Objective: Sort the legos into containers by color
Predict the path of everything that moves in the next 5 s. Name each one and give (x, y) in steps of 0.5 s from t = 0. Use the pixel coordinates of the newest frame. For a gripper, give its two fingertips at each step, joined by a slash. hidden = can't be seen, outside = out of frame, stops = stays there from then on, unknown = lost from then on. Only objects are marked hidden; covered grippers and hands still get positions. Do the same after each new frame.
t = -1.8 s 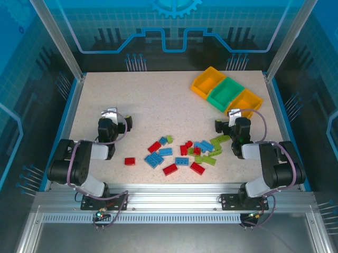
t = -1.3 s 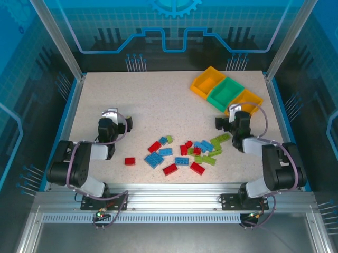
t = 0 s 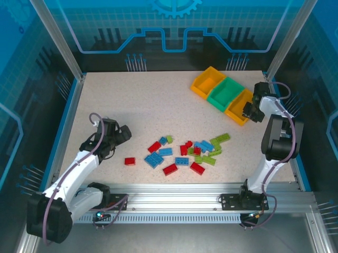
orange and green three-bin container: (224, 95) (201, 101) (188, 104) stops
robot's left gripper: (108, 140)/(125, 131) (108, 143)/(124, 134) (115, 158)/(131, 148) (118, 168)/(134, 158) (121, 167)/(138, 157) (121, 165)/(137, 159) (124, 164)/(135, 161) (126, 160)/(135, 158) (137, 133)/(146, 131) (167, 109)/(175, 108) (180, 107)/(190, 105)
robot's right gripper: (246, 116)/(251, 119) (233, 113)/(235, 113) (218, 110)/(220, 110) (215, 110)/(225, 110) (218, 115)/(230, 116) (222, 115)/(234, 116) (226, 120)/(239, 122) (228, 123)/(241, 125) (221, 127)/(234, 128) (213, 136)/(226, 138) (211, 137)/(224, 138)

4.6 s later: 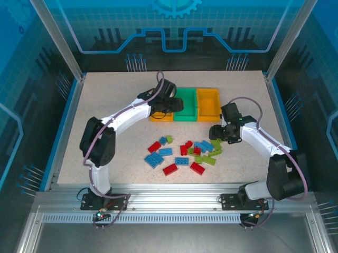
small red brick: (197, 151) (197, 151) hidden (197, 151) (197, 150) (193, 140) (187, 125) (180, 110) stops
robot's left gripper: (172, 108)/(180, 107) (179, 107)/(191, 106) (174, 110)/(190, 107) (169, 114)/(185, 111) (164, 118)/(181, 115) (156, 126)/(173, 123) (151, 135)/(169, 134) (162, 132)/(177, 139) (167, 134)/(176, 142) (167, 135)/(175, 144) (167, 137)/(171, 143)
robot's right gripper: (213, 136)/(225, 137) (208, 139)/(220, 140) (195, 149)/(208, 150) (192, 152)/(204, 152) (194, 151)/(201, 151) (189, 128)/(195, 128) (183, 108)/(190, 110) (181, 105)/(193, 108) (211, 108)/(223, 113) (217, 111)/(230, 117) (224, 112)/(237, 119)

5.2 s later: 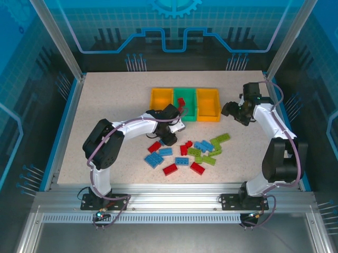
long green brick: (223, 138) (223, 138) (223, 138) (223, 138) (223, 138) (215, 130) (180, 101) (165, 99) (166, 106) stops
robot's left gripper: (168, 137)/(172, 142) (162, 123)/(167, 126) (159, 104)/(165, 105) (156, 108)/(168, 108) (154, 111)/(167, 111) (149, 116)/(162, 115) (141, 129)/(156, 126) (145, 137)/(162, 136) (157, 136)/(171, 141) (160, 138)/(170, 143) (163, 140)/(168, 143)
robot's right gripper: (225, 113)/(237, 120) (224, 119)/(237, 125) (222, 129)/(234, 136) (218, 133)/(230, 140) (219, 135)/(228, 140) (217, 129)/(221, 131) (175, 98)/(179, 100) (161, 96)/(165, 97) (160, 99)/(172, 102) (200, 97)/(213, 101) (212, 108)/(223, 110)

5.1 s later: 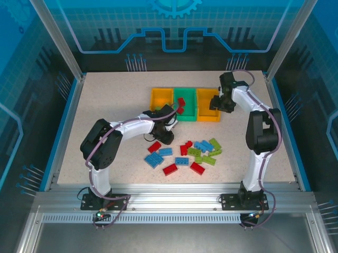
orange and green three-bin container: (185, 104) (181, 108) (174, 113) (171, 115) stops
medium red brick: (181, 102) hidden (168, 113) hidden hidden (166, 112) (166, 112) (166, 112) (166, 112) (166, 112) hidden
small red brick: (180, 110) hidden (167, 121) stops
small green brick: (157, 110) hidden hidden hidden (143, 122) hidden hidden (143, 122) stops
long green brick: (167, 108) (161, 116) (156, 119) (153, 121) (152, 121) hidden (152, 121) stops
long red brick: (198, 169) (198, 169) (198, 169) (198, 169) (198, 169) hidden (198, 169) hidden (185, 133) (176, 121) (172, 114)
robot's left gripper: (164, 138)/(169, 141) (174, 124)/(179, 127) (189, 109)/(194, 111) (189, 112)/(199, 113) (179, 112)/(196, 112) (155, 126)/(172, 124) (145, 133)/(162, 130) (140, 135)/(157, 131) (144, 144)/(161, 145) (156, 161)/(170, 172) (163, 164)/(174, 177)
robot's right gripper: (213, 109)/(222, 111) (216, 112)/(218, 112) (206, 118)/(208, 117) (203, 122)/(215, 124) (199, 145)/(213, 141) (196, 171)/(208, 163) (194, 171)/(204, 164) (196, 172)/(200, 168) (184, 148)/(189, 145) (171, 117)/(176, 117) (167, 116)/(177, 115)

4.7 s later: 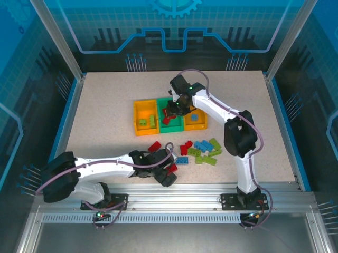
long red brick: (170, 169) (170, 169) hidden hidden hidden hidden hidden hidden (171, 121) stops
robot's left gripper: (158, 164)/(171, 178) (166, 163)/(175, 177) (169, 168)/(174, 176) (170, 164)/(174, 169) (166, 154)/(170, 158) (167, 112)/(172, 114) (165, 112)/(170, 112) (164, 112)/(175, 111) (160, 116)/(172, 116) (153, 123)/(165, 123) (152, 124)/(164, 124)
robot's right gripper: (169, 115)/(174, 114) (166, 115)/(179, 114) (182, 112)/(198, 111) (205, 130)/(221, 132) (208, 135)/(225, 137) (212, 150)/(228, 153) (211, 150)/(225, 152) (211, 149)/(225, 153) (214, 151)/(223, 155) (215, 150)/(225, 155) (215, 153)/(226, 159)

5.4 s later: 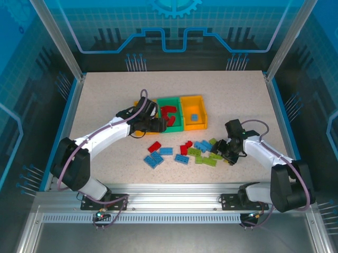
long green brick: (216, 157) (216, 157) (207, 166) (201, 174) (201, 176) (201, 176) hidden hidden hidden hidden hidden
long green brick: (210, 162) (209, 162) (208, 172) (207, 183) (206, 187) stops
robot's left gripper: (151, 126)/(163, 126) (151, 126)/(163, 126) (151, 126)/(163, 127) (150, 127)/(162, 127) (148, 128)/(162, 129) (142, 134)/(160, 133) (136, 139)/(154, 137) (134, 140)/(152, 138) (133, 140)/(151, 138) (132, 142)/(150, 140) (129, 145)/(147, 142)
robot's right gripper: (213, 153)/(224, 160) (213, 153)/(221, 160) (215, 153)/(222, 158) (221, 152)/(227, 157) (212, 151)/(226, 158) (198, 170)/(216, 169) (193, 176)/(210, 173) (192, 177)/(209, 173) (189, 180)/(205, 173) (192, 177)/(201, 173) (167, 134)/(176, 134)

